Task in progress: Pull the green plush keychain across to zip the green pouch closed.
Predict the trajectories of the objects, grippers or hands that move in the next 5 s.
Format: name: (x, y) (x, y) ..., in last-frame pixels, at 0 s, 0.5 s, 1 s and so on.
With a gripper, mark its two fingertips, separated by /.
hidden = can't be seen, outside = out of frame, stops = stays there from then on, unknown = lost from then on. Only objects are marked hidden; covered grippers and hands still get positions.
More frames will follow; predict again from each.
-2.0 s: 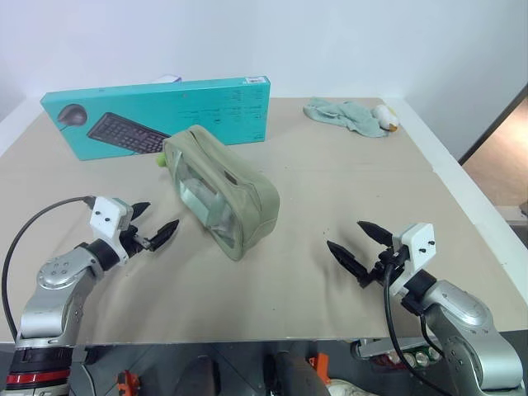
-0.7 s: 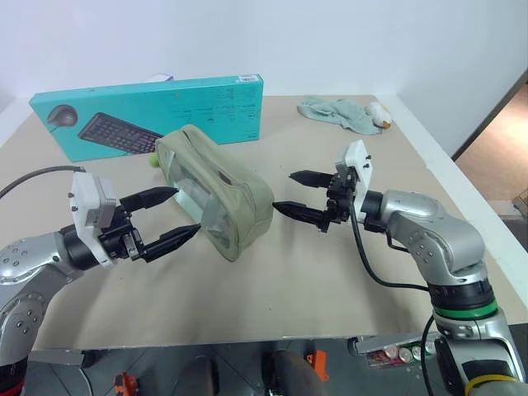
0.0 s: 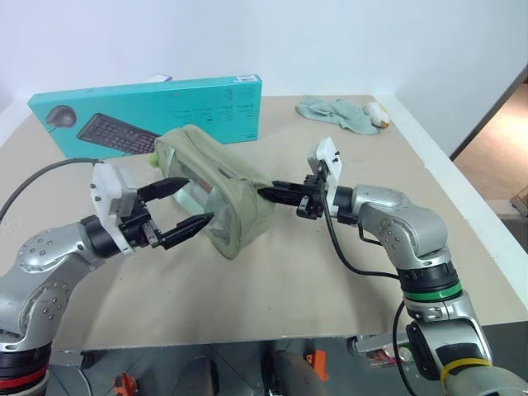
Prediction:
green pouch with clear window: (215, 190) (225, 194) (262, 205) (276, 202) (276, 202) (276, 202) (276, 202) (280, 199) (278, 188) stops
green plush keychain: (159, 161) (165, 165) (189, 183) (200, 187) (200, 187) (200, 187) (200, 187) (204, 191) (205, 195) stops
left gripper: (190, 180)/(214, 214) (195, 172)/(220, 205) (200, 171)/(224, 204) (207, 173)/(228, 207) (232, 190)/(244, 230) (247, 198)/(253, 242) (248, 198)/(255, 242) (239, 191)/(248, 231) (218, 167)/(236, 200) (172, 187)/(198, 205) (181, 186)/(206, 203)
right gripper: (271, 182)/(257, 191) (282, 187)/(268, 196) (325, 190)/(313, 202) (344, 172)/(340, 194) (375, 167)/(356, 192) (355, 192)/(330, 213) (343, 211)/(328, 217) (350, 198)/(336, 205) (348, 172)/(336, 181) (343, 181)/(331, 191) (346, 182)/(333, 191)

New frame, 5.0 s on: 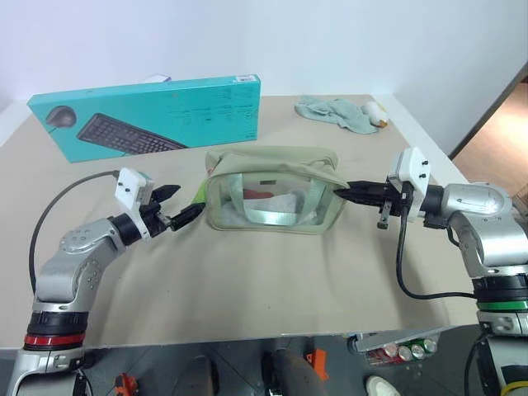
green pouch with clear window: (276, 190) (277, 190) (277, 190) (278, 189) (281, 188) (285, 187) (285, 194) stops
green plush keychain: (202, 196) (203, 194) (197, 172) (211, 145) (248, 120) (275, 116) (276, 141) (248, 143) (239, 151) stops
left gripper: (181, 186)/(206, 203) (186, 183)/(210, 201) (195, 170)/(204, 178) (212, 146)/(216, 150) (248, 121)/(252, 126) (275, 121)/(279, 127) (276, 147)/(278, 153) (236, 130)/(249, 163) (210, 138)/(222, 161) (217, 153)/(225, 169) (223, 169)/(227, 177)
right gripper: (346, 182)/(333, 191) (348, 182)/(335, 191) (349, 183)/(336, 191) (351, 183)/(338, 192) (354, 183)/(341, 192) (358, 184)/(345, 193) (358, 184)/(345, 193) (357, 184)/(344, 193) (356, 183)/(343, 194) (356, 181)/(343, 197) (356, 180)/(343, 200)

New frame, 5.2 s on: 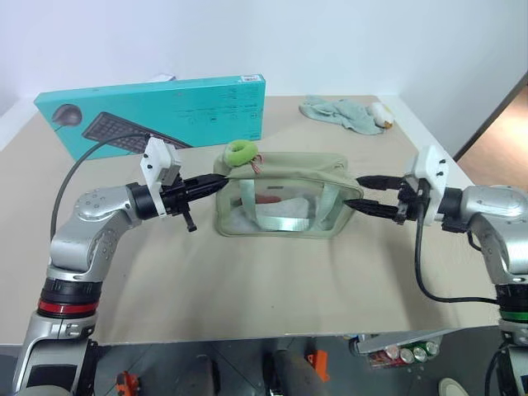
green pouch with clear window: (287, 195) (295, 196) (300, 196) (301, 196) (301, 196) (301, 196) (301, 196) (301, 196) (302, 194) (303, 193) (307, 194)
green plush keychain: (240, 153) (248, 155) (253, 155) (254, 155) (254, 155) (253, 153) (251, 144) (258, 127) (279, 112) (299, 96) (372, 130)
left gripper: (226, 176)/(229, 180) (235, 178)/(238, 183) (241, 180)/(244, 185) (242, 180)/(245, 184) (242, 180)/(245, 184) (242, 180)/(245, 184) (242, 180)/(245, 184) (242, 179)/(245, 183) (243, 178)/(246, 182) stops
right gripper: (356, 179)/(343, 201) (329, 122)/(310, 161) (279, 117)/(264, 159) (262, 132)/(252, 173) (256, 138)/(247, 175) (257, 144)/(248, 167) (259, 142)/(250, 153) (266, 126)/(256, 136) (287, 110)/(277, 120) (307, 94)/(297, 103) (378, 127)/(369, 135)

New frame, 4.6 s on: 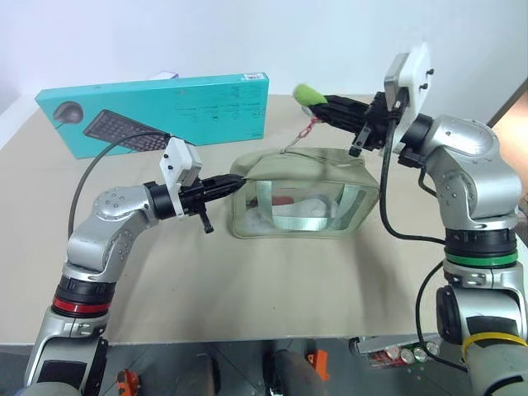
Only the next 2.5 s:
green pouch with clear window: (304, 193) (308, 195) (315, 197) stops
green plush keychain: (310, 98) (387, 138) (414, 172) (400, 202) hidden hidden
left gripper: (243, 177)/(247, 181) (247, 177)/(250, 181) (250, 178)/(254, 182) (251, 179)/(254, 182) (246, 175)/(255, 188) (197, 199)/(219, 221)
right gripper: (318, 97)/(308, 106) (393, 135)/(384, 142) (419, 168)/(412, 174) (401, 197)/(394, 203) (399, 193)/(385, 206) (408, 229)/(376, 245)

